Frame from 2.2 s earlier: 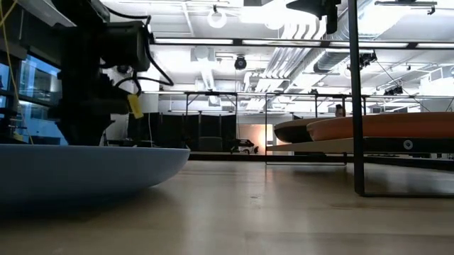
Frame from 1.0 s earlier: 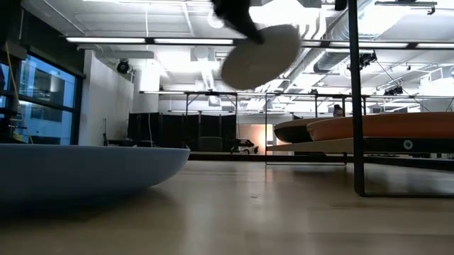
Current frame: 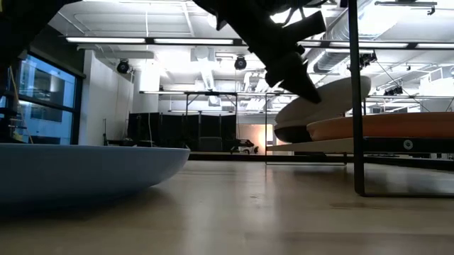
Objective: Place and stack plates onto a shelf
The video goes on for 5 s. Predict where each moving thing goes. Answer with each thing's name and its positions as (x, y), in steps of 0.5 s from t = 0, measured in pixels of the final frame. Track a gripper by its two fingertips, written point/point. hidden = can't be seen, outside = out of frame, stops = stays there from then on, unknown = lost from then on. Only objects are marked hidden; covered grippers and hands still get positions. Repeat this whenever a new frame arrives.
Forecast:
beige plate: (322, 101) (324, 114) (324, 122) stops
orange plate: (392, 127) (392, 127) (392, 127) (392, 127) (392, 127) (392, 127) (399, 119) (348, 71) (328, 95) (328, 109) (328, 116)
robot's left gripper: (318, 99)/(318, 100) (321, 96)/(322, 97) (307, 89)/(310, 92) (253, 44)/(257, 33) (205, 21)/(208, 6) (206, 18)/(209, 3) (203, 7)/outside outside stops
robot's right gripper: outside outside outside (305, 4)/(308, 22) (428, 107)/(439, 115) (422, 138)/(435, 140) (434, 119)/(434, 120) (367, 51)/(367, 51) (369, 98)/(369, 98) (362, 112)/(362, 112) (358, 104)/(368, 109)

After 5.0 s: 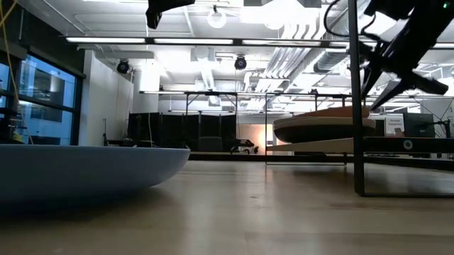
red plate: hidden hidden hidden hidden hidden hidden hidden (30, 112) (107, 82) (228, 51) (343, 33)
robot's left gripper: (195, 1)/outside outside (188, 4)/outside (77, 74)/(84, 62) (33, 125)/(49, 120) (25, 149)/(51, 148) (27, 162)/(43, 162) (43, 149)/(43, 149) (142, 30)/(142, 30) (231, 11)/(231, 11) (309, 28)/(309, 28)
robot's right gripper: (358, 104)/(368, 109) (328, 49)/(334, 58) (293, 1)/(294, 14) (293, 3)/(295, 15) (294, 8)/(295, 20) (294, 13)/(296, 25) (293, 15)/(296, 27) (293, 15)/(296, 27) (294, 16)/(296, 27) outside/(306, 5) outside/(327, 3)

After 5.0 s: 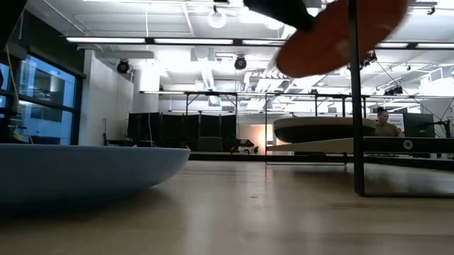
red plate: (343, 33) (382, 76) (392, 105) (395, 119) stops
blue plate: (64, 175) (64, 175) (64, 175) (64, 175) (64, 175) (64, 175) (64, 175) (64, 175) (64, 175) (70, 173) (127, 98)
robot's left gripper: (309, 28)/(309, 28) (338, 82)/(338, 82) (349, 78)/(348, 78) (349, 82)/(343, 86) (261, 74)/(261, 67) (209, 41)/(210, 25) (138, 81)/(137, 67) (54, 128)/(43, 113) outside outside (52, 120)/(52, 120)
robot's right gripper: outside/(327, 3) (325, 1)/(327, 12) (325, 2)/(327, 14) (325, 3)/(327, 15) (325, 4)/(327, 15) (318, 17)/(321, 28) (315, 21)/(318, 32) (314, 29)/(318, 40) (312, 38)/(316, 49) stops

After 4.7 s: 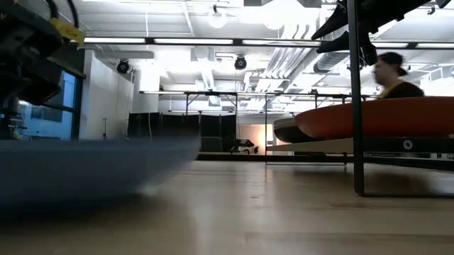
blue plate: (74, 172) (162, 48) (265, 67) (319, 86) (372, 105) (390, 102) stops
robot's left gripper: outside (118, 90)/(119, 90) (210, 89)/(210, 89) (286, 86)/(286, 85) (301, 98)/(305, 95) (292, 86)/(302, 76) (230, 23)/(235, 13) (196, 40)/(201, 29) stops
robot's right gripper: (313, 40)/(317, 50) (313, 40)/(317, 51) (312, 41)/(317, 51) (312, 41)/(317, 51) (313, 42)/(318, 52) (313, 42)/(318, 52) (336, 82)/(345, 90) (359, 108)/(369, 109) (353, 125)/(364, 125) (356, 128)/(359, 127) (362, 122)/(362, 122)

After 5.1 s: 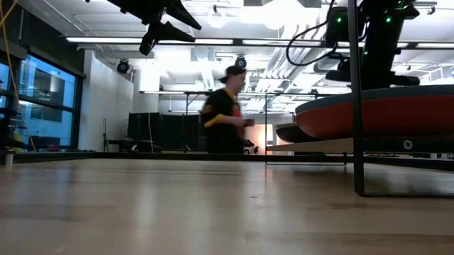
orange plate: (325, 122) (327, 114) (327, 112) (324, 115) (322, 123) hidden hidden hidden hidden hidden hidden
robot's left gripper: (196, 40)/(201, 30) (196, 40)/(201, 30) (196, 40)/(201, 30) (195, 41)/(200, 31) (195, 41)/(200, 31) (195, 41)/(200, 31) (206, 15)/(208, 3) outside outside (139, 31)/(139, 31) (131, 34)/(131, 34)
robot's right gripper: (361, 119)/(362, 119) (361, 107)/(361, 107) (361, 108)/(361, 108) (358, 109)/(360, 109) (358, 115)/(359, 115) (357, 107)/(366, 109) (330, 64)/(337, 70) (304, 10)/(306, 21) (304, 2)/(306, 14) outside/(309, 2) outside/(323, 3)

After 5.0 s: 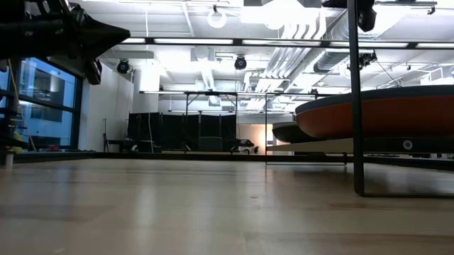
robot's left gripper: (131, 34)/(131, 34) (130, 35)/(130, 35) (130, 35)/(130, 35) (130, 36)/(130, 36) (124, 21)/(124, 21) (122, 28)/(122, 28) (118, 59)/(118, 59) stops
robot's right gripper: outside/(323, 3) (348, 7)/(348, 9) (367, 8)/(367, 8) (363, 27)/(363, 27) (364, 45)/(364, 45) (366, 55)/(366, 55) (366, 57)/(366, 57) (366, 60)/(366, 60) (366, 60)/(366, 60) (366, 60)/(366, 60) (366, 55)/(366, 55)

